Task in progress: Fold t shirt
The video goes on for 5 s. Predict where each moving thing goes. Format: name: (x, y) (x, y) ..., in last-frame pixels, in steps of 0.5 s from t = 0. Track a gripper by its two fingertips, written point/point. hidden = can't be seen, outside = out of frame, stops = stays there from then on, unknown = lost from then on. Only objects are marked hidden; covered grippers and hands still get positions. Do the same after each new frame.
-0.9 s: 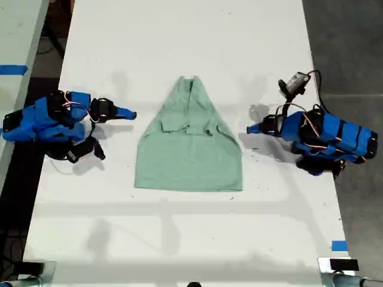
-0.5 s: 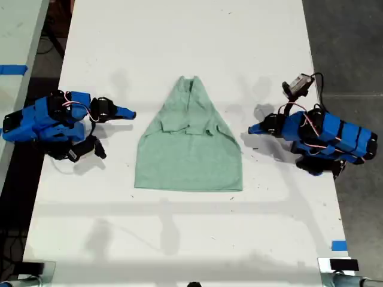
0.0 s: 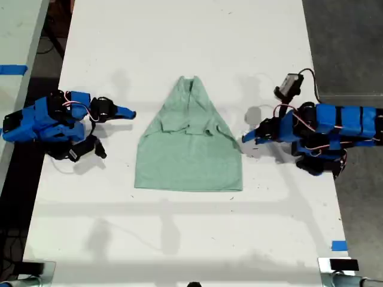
green t-shirt: (189, 143) (192, 145) (195, 146) (198, 147) (191, 146) (186, 145) stops
robot's right gripper: (254, 139)/(263, 142) (244, 157)/(253, 158) (242, 161)/(244, 162) (244, 158)/(246, 158) (206, 162)/(208, 162) (199, 165)/(206, 164) (217, 152)/(218, 152) (252, 146)/(253, 146) (252, 144)/(253, 144) stops

